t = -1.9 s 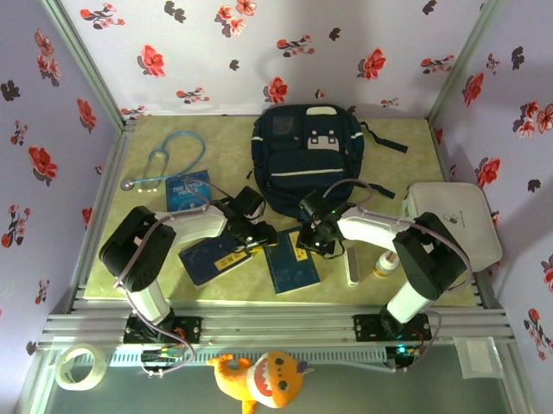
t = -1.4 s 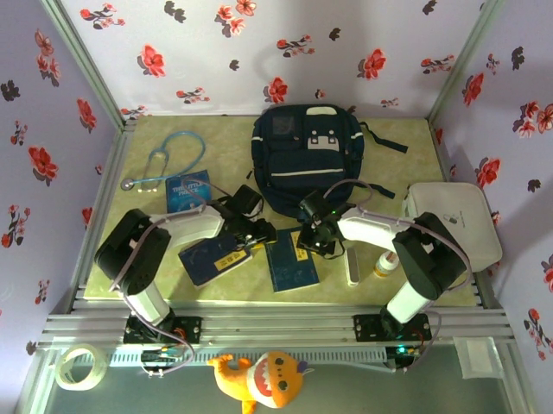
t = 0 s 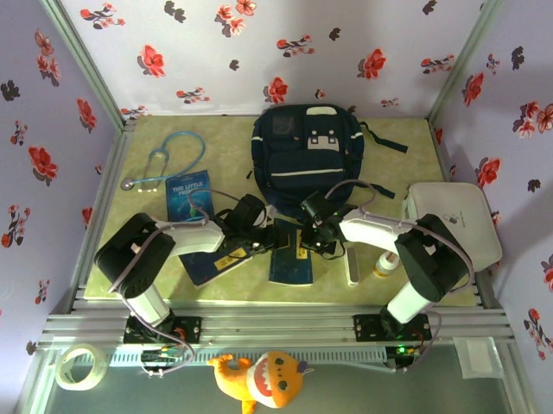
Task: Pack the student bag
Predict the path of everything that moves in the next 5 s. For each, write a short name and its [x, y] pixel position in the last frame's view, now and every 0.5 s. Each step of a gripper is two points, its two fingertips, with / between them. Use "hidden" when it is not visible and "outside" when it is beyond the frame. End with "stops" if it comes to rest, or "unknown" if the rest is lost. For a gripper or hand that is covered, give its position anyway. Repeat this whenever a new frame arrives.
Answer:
dark teal book with yellow label: [292, 252] [288, 247] [274, 229] [261, 153] [266, 135] [269, 135] [280, 146] [324, 156] [350, 173] [340, 178] [349, 175]
navy backpack: [308, 161] [308, 161] [308, 161] [308, 161] [308, 161] [308, 161] [308, 161] [308, 161] [306, 162] [296, 168] [286, 171]
robot's left gripper: [283, 246]/[290, 244] [282, 244]/[285, 243] [264, 225]/[266, 224] [250, 153]/[251, 151] [254, 137]/[255, 135] [257, 138]/[257, 136] [254, 154]/[259, 143] [258, 160]/[276, 151] [285, 171]/[301, 163] [274, 189]/[291, 183] [286, 188]/[303, 195]
robot's right gripper: [305, 247]/[310, 248] [304, 244]/[310, 247] [297, 221]/[318, 229] [288, 167]/[304, 185] [283, 150]/[290, 172] [281, 149]/[284, 164] [290, 152]/[291, 154] [337, 163]/[339, 164] [359, 176]/[361, 178] [346, 183]/[347, 185] [363, 173]/[365, 175]

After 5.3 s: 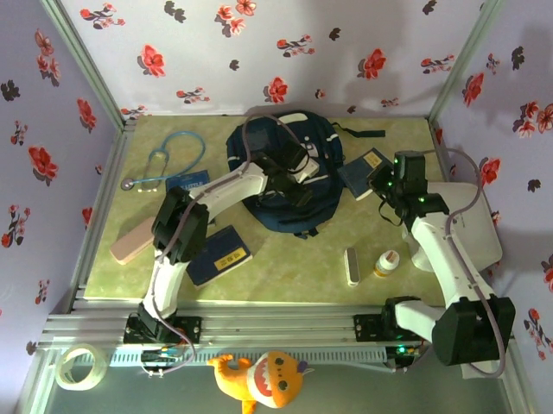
dark teal book with yellow label: [366, 173] [371, 176] [375, 180] [374, 184] [351, 183] [320, 175] hidden hidden hidden hidden hidden
robot's left gripper: [293, 188]/[303, 197] [291, 192]/[301, 203] [293, 193]/[297, 199] [295, 168]/[295, 169] [295, 152]/[295, 152] [297, 146]/[298, 146] [294, 140]/[295, 140] [291, 135]/[291, 135] [291, 139]/[291, 139] [280, 171]/[295, 171] [231, 187]/[255, 179]
robot's right gripper: [374, 176]/[376, 178] [374, 186]/[376, 188] [377, 186]/[379, 188] [384, 191]/[386, 193] [359, 191]/[361, 193] [321, 174]/[323, 175] [308, 152]/[309, 154] [299, 145]/[303, 155] [323, 151]/[331, 167] [359, 165]/[378, 183] [311, 167]/[334, 176]

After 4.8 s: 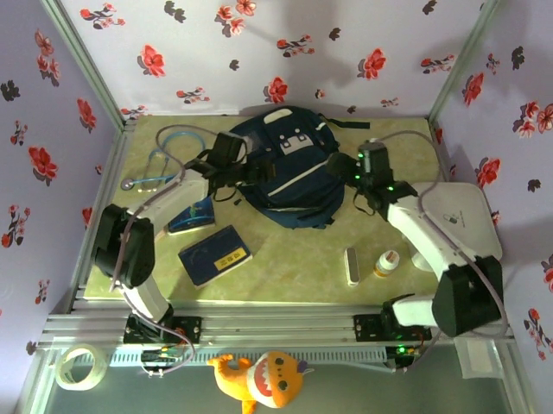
navy book with yellow label: [215, 255] [215, 255] [215, 255] [215, 255] [215, 255] [221, 253] [236, 243] [243, 236] [243, 236] [249, 238] [255, 239]
robot's left gripper: [248, 176]/[270, 172] [238, 185]/[261, 176] [252, 177]/[273, 168] [207, 177]/[233, 168] [165, 191]/[190, 176] [164, 191]/[189, 176] [172, 199]/[196, 183] [207, 213]/[229, 204] [217, 229]/[236, 224] [225, 231]/[238, 228] [236, 239]/[245, 237]
robot's right gripper: [334, 162]/[357, 174] [305, 172]/[328, 181] [307, 173]/[330, 182] [258, 214]/[283, 210] [227, 245]/[248, 232] [231, 254]/[250, 238] [256, 228]/[276, 216] [252, 226]/[268, 223] [263, 228]/[278, 228] [267, 228]/[276, 229] [270, 222]/[277, 224]

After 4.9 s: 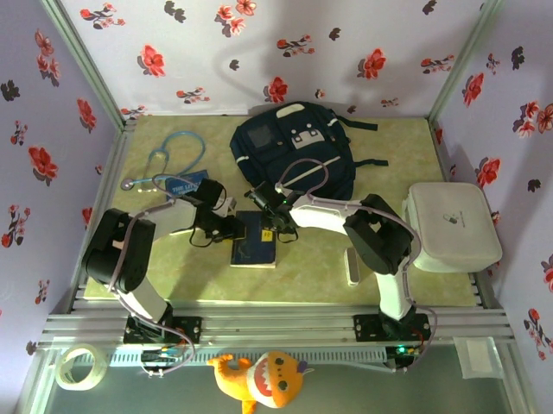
navy book with yellow label: [254, 239] [257, 239] [256, 241] [257, 240] [260, 235] [257, 229] [242, 186] [250, 149] [255, 139] [257, 140] [282, 145]
robot's left gripper: [235, 238]/[244, 236] [237, 239]/[246, 236] [237, 240]/[246, 236] [239, 239]/[247, 236] [247, 232]/[252, 230] [246, 230]/[248, 229] [233, 187]/[235, 187] [241, 152]/[242, 151] [247, 143]/[247, 141] [248, 144]/[249, 142] [247, 155]/[250, 149]
robot's right gripper: [271, 223]/[277, 225] [268, 223]/[280, 226] [271, 235]/[280, 236] [271, 234]/[279, 235] [270, 231]/[277, 232] [268, 228]/[281, 232] [271, 194]/[289, 205] [275, 167]/[282, 186] [272, 155]/[275, 172] [277, 143]/[277, 155] [281, 152]/[281, 153]

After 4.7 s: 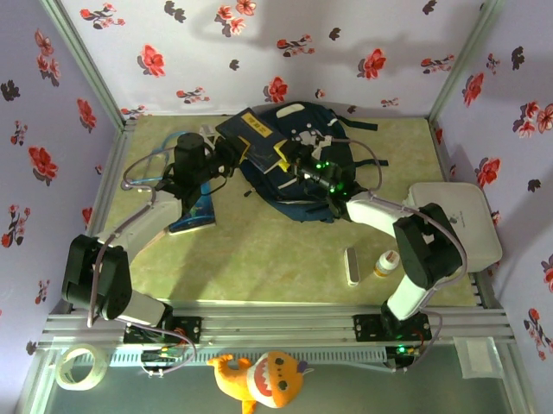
navy book with yellow label: [257, 141] [299, 148] [337, 161] [366, 182] [367, 190] [367, 192] [371, 191] [362, 183] [349, 179] [329, 176] [314, 168]
navy backpack: [294, 161] [294, 161] [294, 161] [294, 161] [294, 161] [294, 161] [294, 161] [295, 166] [297, 170] stops
robot's left gripper: [248, 145]/[249, 144] [247, 163]/[258, 153] [273, 178]/[296, 179] [303, 177]/[317, 187] [305, 177]/[318, 191] [303, 176]/[315, 189] [309, 175]/[311, 178] [304, 161]/[305, 161] [305, 151]/[306, 151] stops
robot's right gripper: [277, 146]/[277, 153] [301, 149]/[302, 151] [356, 164]/[358, 166] [376, 185]/[378, 187] [376, 192]/[379, 194] [377, 194]/[379, 197] [381, 194]/[383, 196] [377, 192]/[379, 194] [362, 183]/[363, 185] [344, 179]/[345, 181] [325, 179]/[326, 181]

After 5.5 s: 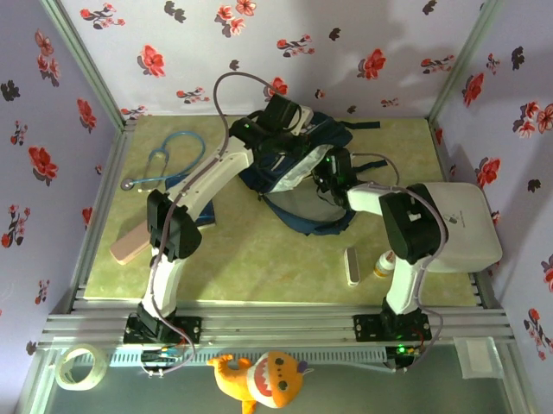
blue Little Prince book: [190, 202] [190, 202] [190, 202] [190, 202] [190, 202] [190, 202] [204, 212] [221, 225] [226, 229] stops
robot's left gripper: [303, 146]/[304, 146] [301, 146]/[302, 146] [297, 153]/[298, 153] [262, 167]/[281, 166] [194, 195]/[219, 182] [190, 193]/[215, 181] [197, 206]/[219, 193] [228, 229]/[248, 213] [200, 217]/[219, 197] [192, 236]/[212, 218] [199, 241]/[216, 226]
robot's right gripper: [312, 164]/[313, 167] [309, 162]/[313, 176] [346, 169]/[350, 189] [359, 166]/[375, 188] [331, 172]/[351, 192] [317, 170]/[338, 188] [317, 170]/[337, 189] [301, 180]/[323, 196] [255, 192]/[279, 197] [242, 215]/[258, 215] [245, 223]/[254, 223]

